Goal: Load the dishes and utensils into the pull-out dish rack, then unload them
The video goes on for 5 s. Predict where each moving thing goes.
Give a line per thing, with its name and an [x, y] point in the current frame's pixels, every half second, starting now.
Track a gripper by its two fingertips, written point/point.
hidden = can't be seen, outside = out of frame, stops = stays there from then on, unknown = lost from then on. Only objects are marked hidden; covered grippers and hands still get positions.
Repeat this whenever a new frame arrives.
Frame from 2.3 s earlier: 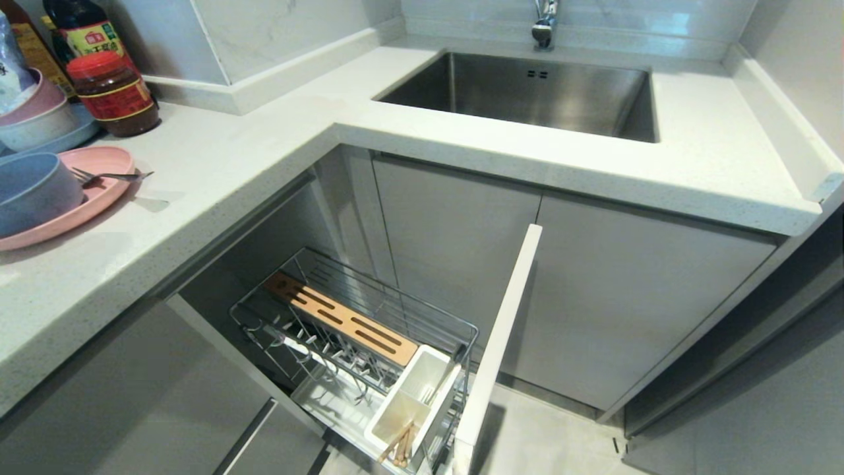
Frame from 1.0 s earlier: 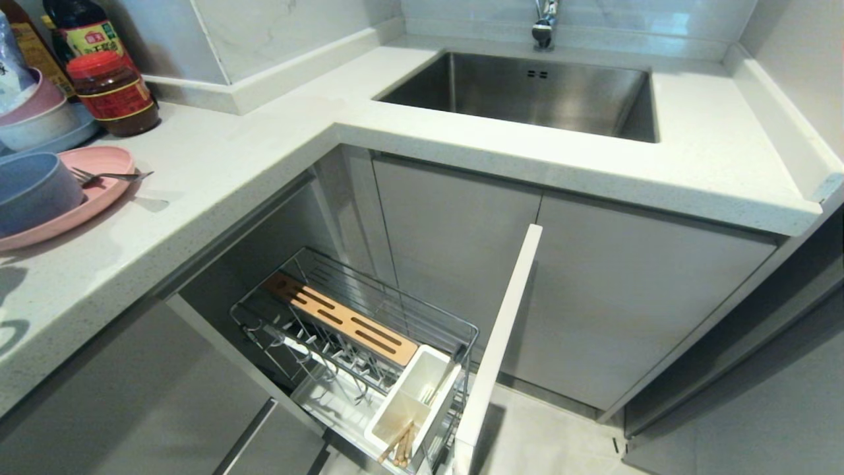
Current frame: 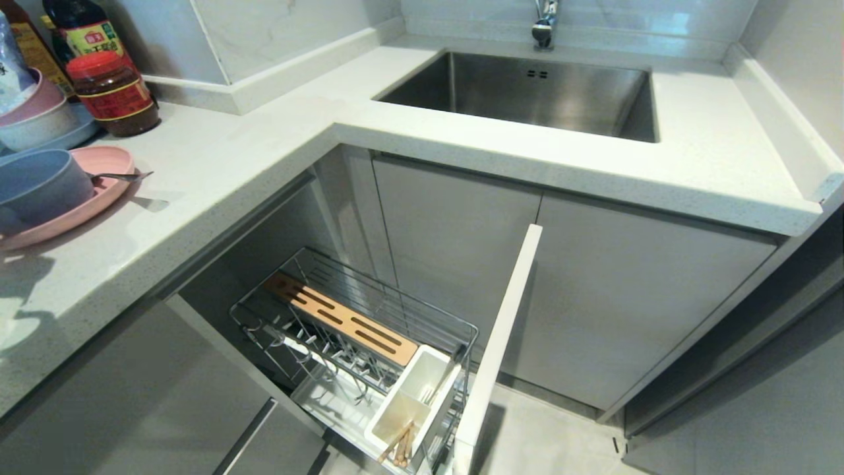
robot's left gripper: outside outside outside/[5, 262] outside outside [141, 125]/[142, 124] [273, 328]/[275, 328] [303, 391]/[348, 392] [314, 419]/[380, 423] [319, 438]/[392, 444] [308, 446]/[384, 459]

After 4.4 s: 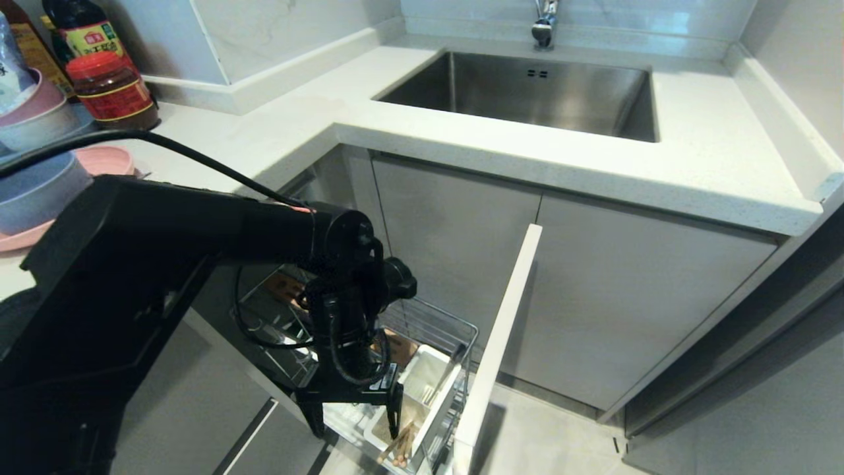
wooden chopstick: [397, 441] [397, 441] [397, 441] [397, 441] [397, 441] [397, 441] [397, 441] [382, 432] [367, 423] [331, 396] [254, 300]
robot's left gripper: [320, 436]/[392, 442] [310, 445]/[386, 456] [301, 443]/[377, 458] [310, 454]/[385, 471] [313, 455]/[388, 472] [315, 455]/[390, 472] [340, 456]/[376, 463] [358, 461]/[362, 462] [346, 457]/[350, 458] [301, 443]/[306, 444] [232, 383]/[237, 384]

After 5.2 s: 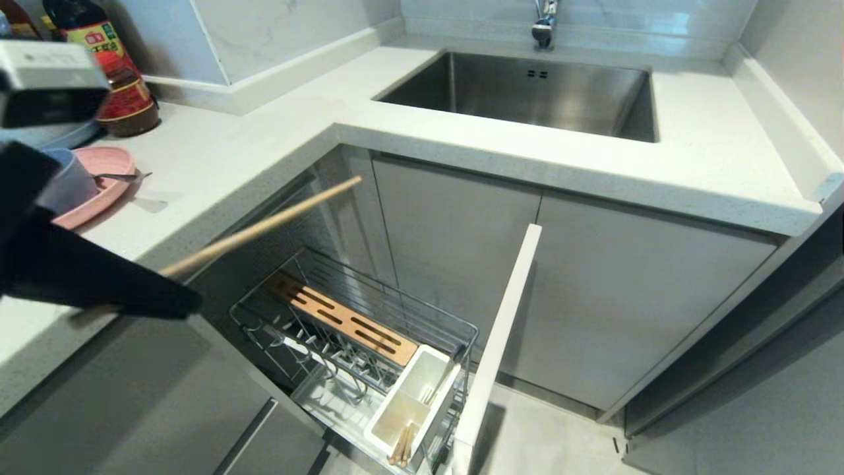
wooden chopstick: [216, 249] [98, 82] hidden hidden hidden hidden hidden hidden hidden hidden hidden
robot's left gripper: [191, 316]/[194, 315] [13, 120]/[16, 116] outside outside outside outside outside outside outside/[1, 259] outside outside

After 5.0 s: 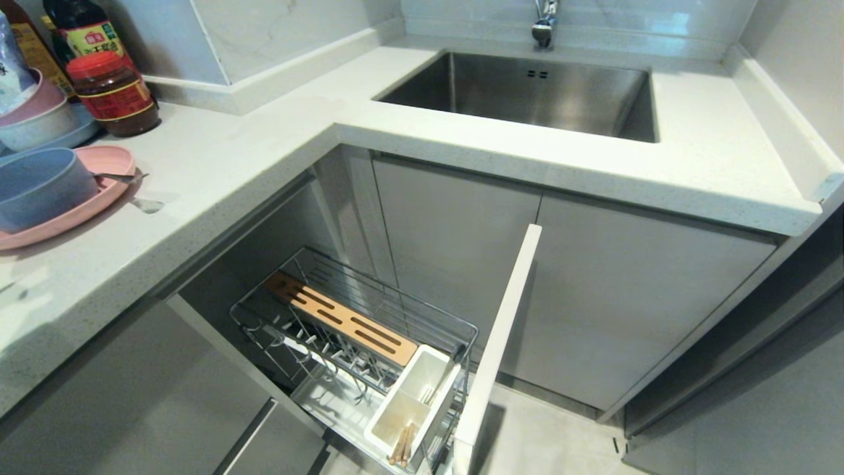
wooden chopstick: hidden hidden hidden hidden hidden hidden hidden hidden [29, 246] [74, 262] [111, 267]
pull-out wire dish rack: [382, 365] [382, 365] [382, 365] [382, 365] [382, 365] [382, 365] [384, 367] [386, 370] [389, 375] [393, 383] [398, 392]
blue bowl: [37, 190] [37, 190] [37, 190] [37, 190] [37, 190] [37, 190] [48, 193] [70, 199] [100, 208] [143, 224] [173, 238]

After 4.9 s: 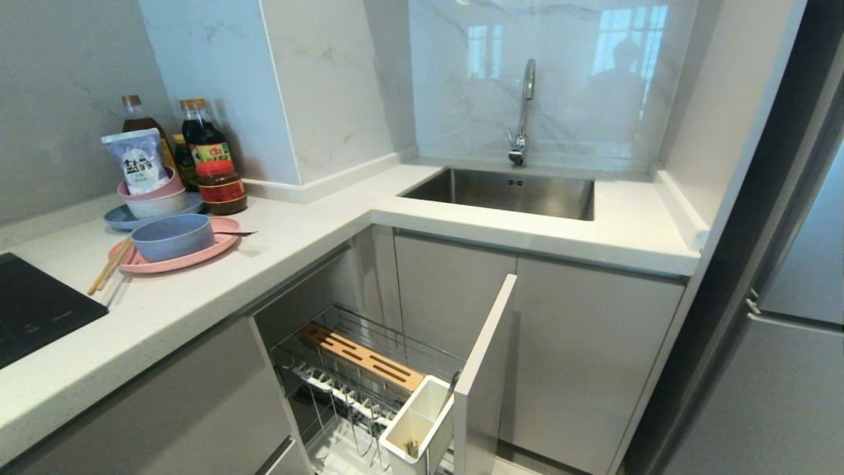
pull-out wire dish rack: [398, 392] [399, 393] [400, 393] [400, 393] [400, 393] [400, 393] [400, 393] [400, 393] [400, 393] [393, 391] [375, 384]
robot's left gripper: outside outside outside outside outside [383, 175]/[384, 175] [482, 302]/[484, 301] [493, 353]/[494, 353] [492, 377]/[493, 377] [479, 373]/[480, 374] [440, 351]/[441, 351]

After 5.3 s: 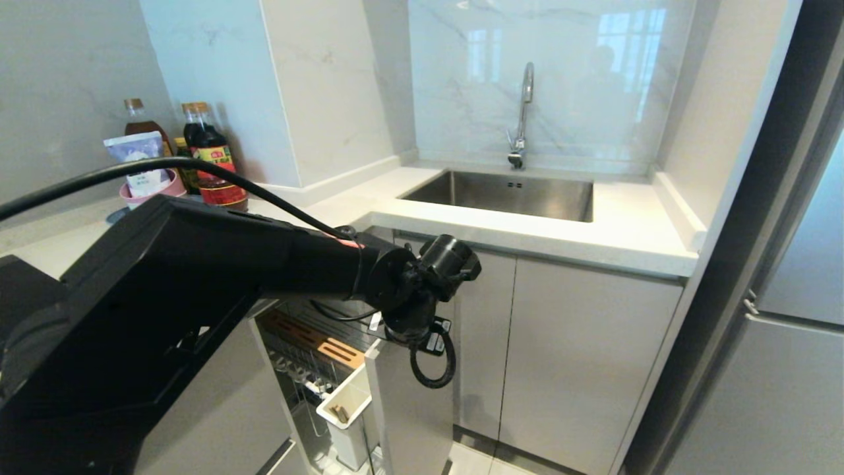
pull-out wire dish rack: [363, 379] [342, 369] [320, 358] stops
robot's left gripper: [406, 335]/[407, 336] [345, 314]/[346, 314] [323, 308]/[324, 308] [316, 297]/[317, 298] [258, 210]/[259, 211] outside/[0, 87] outside outside outside outside outside

